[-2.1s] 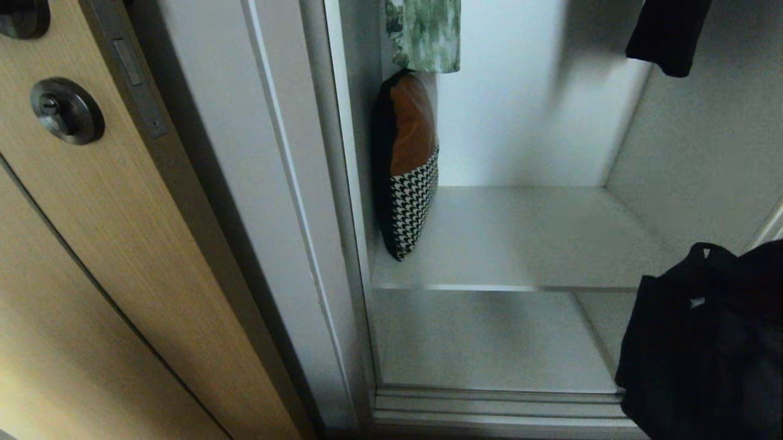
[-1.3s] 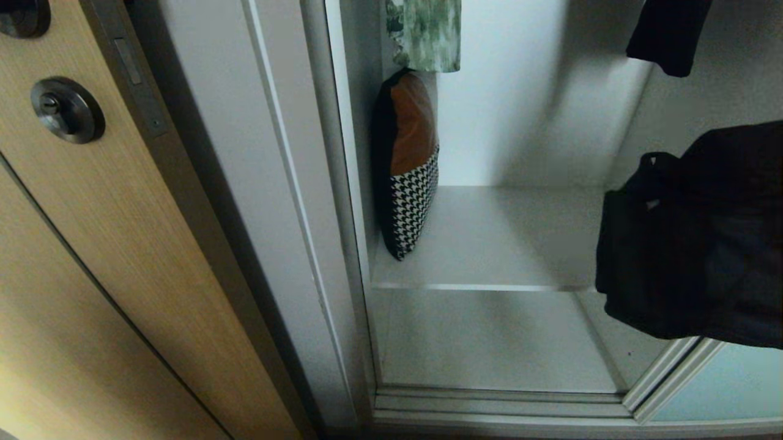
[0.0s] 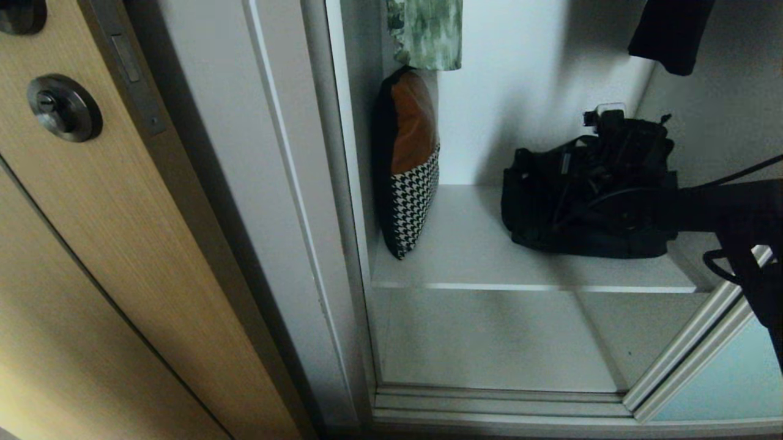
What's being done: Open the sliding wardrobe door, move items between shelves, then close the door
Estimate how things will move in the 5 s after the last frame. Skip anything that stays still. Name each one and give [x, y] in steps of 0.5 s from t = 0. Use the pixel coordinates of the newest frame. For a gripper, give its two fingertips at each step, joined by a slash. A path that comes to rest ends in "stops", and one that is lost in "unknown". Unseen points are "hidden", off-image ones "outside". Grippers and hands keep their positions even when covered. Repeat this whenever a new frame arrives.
black bag: [587, 198] [591, 198] [595, 198] [594, 198] [586, 203] [577, 208] stops
robot's right gripper: [590, 137]/[592, 137] [600, 136]/[602, 136] [612, 124]/[614, 124] [592, 124]/[622, 126] [566, 167]/[610, 167] [556, 178]/[606, 179] [621, 161]/[659, 162] [742, 221]/[744, 221] outside outside outside

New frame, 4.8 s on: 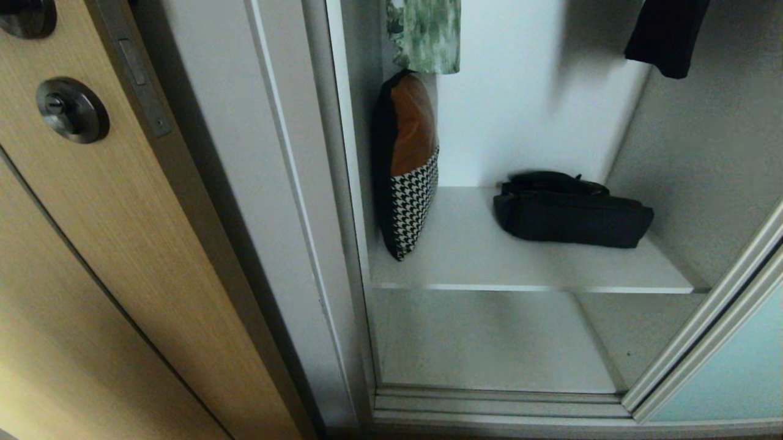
black bag: [573, 210] [573, 210] [573, 210] [572, 208] [564, 200] [555, 191] [535, 192] [507, 192] [488, 192] [478, 192] [478, 192]
pale blue sliding wardrobe door: [736, 364] [736, 364] [736, 364] [736, 359] [732, 333] [727, 302] [721, 283] [711, 258] [700, 238] [694, 227] [694, 227]

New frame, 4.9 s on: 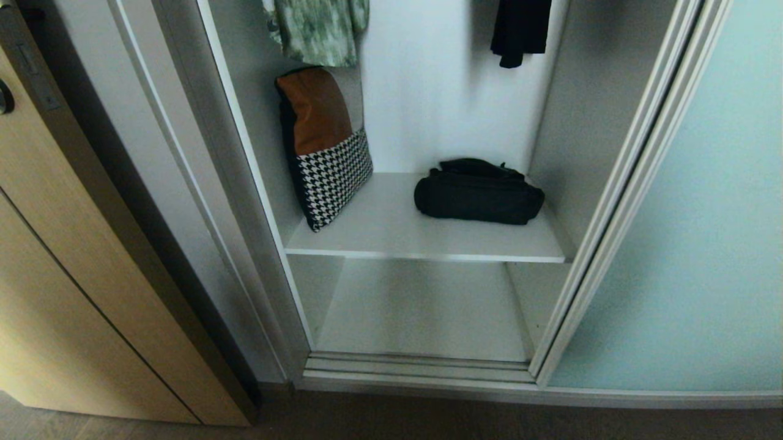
robot's right gripper: outside outside [745, 182]/[745, 183] [722, 180]/[722, 181] [697, 183]/[697, 184] [692, 187]/[692, 188] [679, 190]/[680, 191] [665, 194]/[666, 195] [657, 199]/[657, 200] [652, 200]/[652, 201] [624, 200]/[625, 201]

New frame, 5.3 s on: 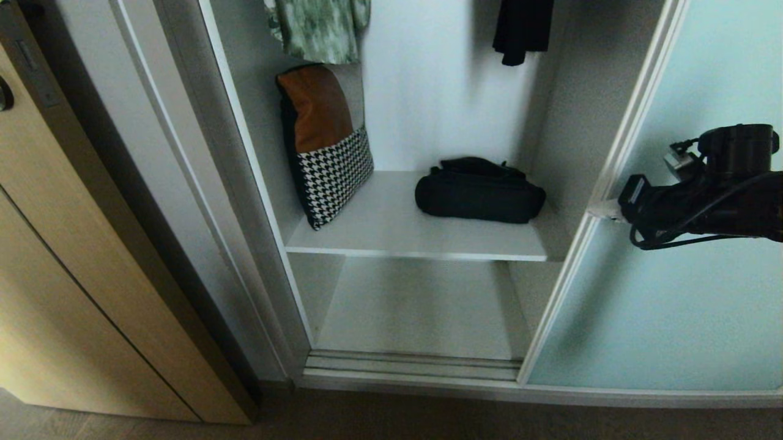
pale blue sliding wardrobe door: [683, 220] [672, 214] [665, 210] [662, 209] [662, 209] [662, 209] [662, 209] [662, 209] [662, 209] [659, 208] [650, 205]
robot's right gripper: [592, 202]/[593, 203] [555, 198]/[555, 198] [595, 196]/[596, 197] [577, 204]/[578, 205] [569, 198]/[570, 199] [561, 196]/[562, 197] [562, 195]/[562, 196] [556, 194]/[556, 195] [553, 196]/[554, 196] [551, 196]/[552, 197] [524, 194]/[525, 195]

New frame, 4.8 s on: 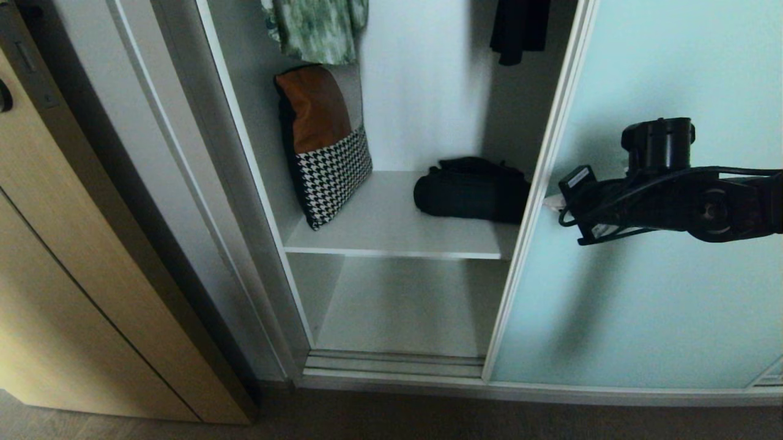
pale blue sliding wardrobe door: [657, 208] [640, 201] [629, 198] stops
robot's right gripper: [540, 195]/[540, 196] [489, 192]/[490, 193] [480, 186]/[481, 187] [503, 199]/[503, 201] [492, 189]/[492, 190] [484, 200]/[485, 201] [499, 199]/[499, 200] [491, 199]/[492, 200] [483, 204]/[483, 205] [489, 207]/[489, 208] [491, 206]/[492, 207]

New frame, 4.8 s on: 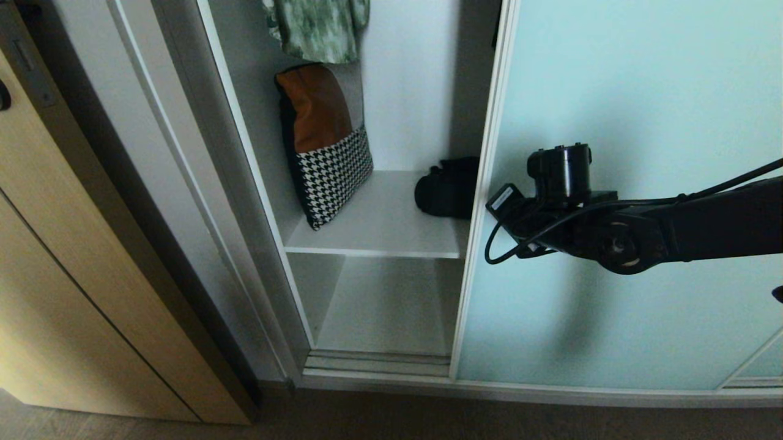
pale blue sliding wardrobe door: [626, 197] [625, 197] [618, 195] [598, 190] [580, 184] [563, 181] [555, 178] stops
robot's right gripper: [490, 206]/[491, 207] [489, 207]/[490, 207] [467, 207]/[468, 207] [428, 208]/[428, 209] [432, 210]/[433, 211] [610, 174]/[611, 175] outside outside outside outside outside

